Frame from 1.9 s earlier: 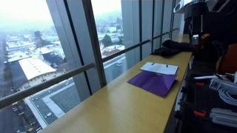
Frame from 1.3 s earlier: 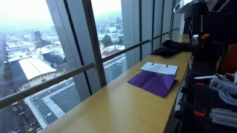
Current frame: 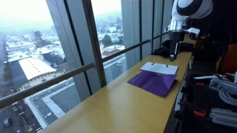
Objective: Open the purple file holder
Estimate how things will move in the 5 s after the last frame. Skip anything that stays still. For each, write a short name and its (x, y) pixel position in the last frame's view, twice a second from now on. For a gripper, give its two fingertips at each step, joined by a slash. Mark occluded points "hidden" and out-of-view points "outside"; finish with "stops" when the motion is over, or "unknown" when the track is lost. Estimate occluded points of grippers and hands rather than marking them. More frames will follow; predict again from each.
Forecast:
purple file holder: (153, 82) (153, 82) (153, 82) (153, 83) (152, 83) (150, 84) (147, 84) (145, 81) (145, 73) (147, 68) (147, 71)
gripper: (175, 59)/(172, 61) (175, 65)/(172, 68) (175, 69)/(172, 73) (173, 73)/(170, 77) (173, 75)/(169, 78) (170, 76)/(167, 78) (166, 76)/(166, 76) (162, 71)/(162, 71) (163, 57)/(162, 57) (164, 52)/(164, 52) (163, 54)/(163, 55)

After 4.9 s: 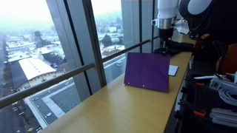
purple file holder: (147, 71) (145, 72) (142, 73) (141, 74) (141, 75) (143, 78) (143, 80) (140, 78) (141, 77) stops
gripper: (164, 55)/(164, 55) (160, 52)/(160, 52) (159, 55)/(159, 55) (159, 56)/(159, 56) (162, 60)/(162, 60) (167, 68)/(168, 69) (170, 73)/(170, 73) (166, 73)/(166, 74) (163, 80)/(163, 80) (157, 82)/(157, 82) (152, 78)/(152, 78)

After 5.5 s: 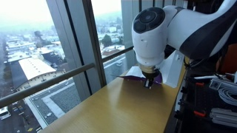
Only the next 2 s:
purple file holder: (141, 76) (141, 77) (141, 84) stops
gripper: (151, 82)/(151, 82) (152, 81)/(151, 84) (149, 73)/(143, 83) (155, 65)/(150, 73) (165, 51)/(166, 55)

